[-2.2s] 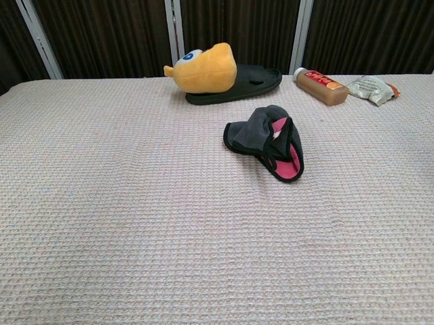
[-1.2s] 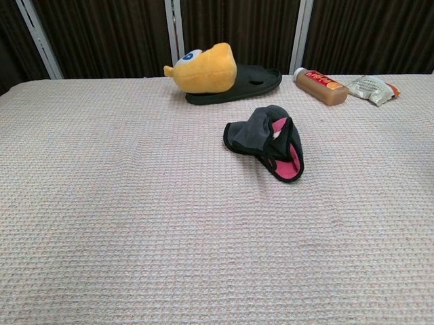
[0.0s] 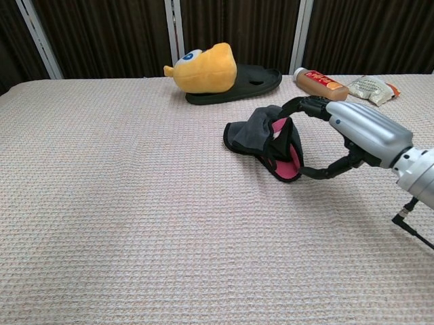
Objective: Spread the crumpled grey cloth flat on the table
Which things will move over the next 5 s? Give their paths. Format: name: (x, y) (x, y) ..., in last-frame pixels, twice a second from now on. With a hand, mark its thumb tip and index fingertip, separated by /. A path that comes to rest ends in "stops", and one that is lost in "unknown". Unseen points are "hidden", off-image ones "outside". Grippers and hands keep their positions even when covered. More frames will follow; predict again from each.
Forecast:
grey and pink cloth: (267, 140) (267, 140) (267, 140) (267, 140) (267, 141) (267, 142) (267, 142) (268, 139) (264, 127) (252, 104) (233, 81)
right robot hand: (299, 171)/(277, 118) (267, 167)/(255, 116) (250, 148)/(246, 120) (242, 141)/(242, 119) (243, 145)/(240, 132) (243, 151)/(237, 149) (247, 144)/(239, 148) (249, 127)/(241, 132) (259, 62)/(253, 66) (269, 9)/(263, 14) outside

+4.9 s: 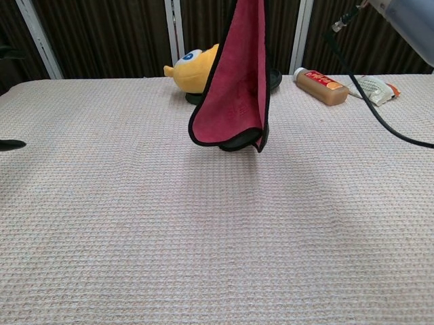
grey and pink cloth: (236, 83) (224, 78) (212, 76) (198, 70) (197, 71) (197, 73) (202, 83) (215, 77) (207, 71) (226, 62) (240, 93)
left robot hand: (26, 144)/(24, 56) (101, 125)/(96, 48) (157, 122)/(146, 58) (173, 133)/(165, 84) (174, 126)/(165, 93) (163, 115)/(155, 103) (149, 99)/(140, 93) (142, 49)/(135, 41) (149, 9)/(143, 3) (176, 8)/(171, 6) (198, 50)/(193, 41)

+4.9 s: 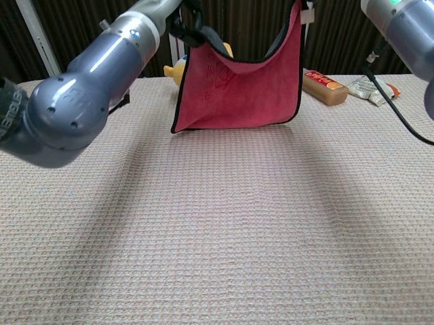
grey and pink cloth: (240, 87) (238, 116) (229, 136) (229, 155) (222, 166) (222, 175) (224, 184) (229, 200) stops
left robot hand: (203, 39)/(198, 30) (176, 90)/(170, 82) (149, 128)/(142, 118) (138, 156)/(130, 146) (136, 182)/(127, 168) (139, 204)/(132, 189) (136, 221)/(137, 195) (130, 240)/(158, 168) (114, 209)/(143, 131) (122, 175)/(138, 140) (145, 169)/(156, 143)
right robot hand: outside (298, 42)/(295, 53) (310, 88)/(306, 99) (328, 120)/(323, 130) (343, 145)/(337, 152) (342, 163)/(335, 171) (339, 183)/(328, 173) (350, 221)/(318, 132) (388, 191)/(363, 91) (427, 165)/(419, 70) outside

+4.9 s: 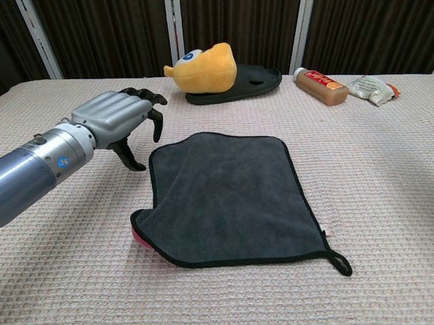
grey and pink cloth: (229, 200) (229, 200) (229, 200) (228, 201) (223, 201) (218, 202) (217, 202) (217, 202) (217, 202) (217, 202) (214, 204)
left robot hand: (145, 169)/(156, 142) (146, 168)/(158, 145) (147, 153)/(168, 146) (136, 164)/(162, 157) (125, 165)/(153, 159) (115, 158)/(143, 153) (124, 145)/(157, 129) (118, 188)/(167, 166) (75, 232)/(134, 208) (73, 266)/(134, 243) (56, 281)/(121, 257)
right robot hand: outside outside (429, 153)/(433, 64) (429, 151)/(433, 63) (428, 150)/(433, 62) (427, 150)/(433, 62) (427, 150)/(433, 62) (426, 152)/(431, 62) (421, 156)/(424, 62) stops

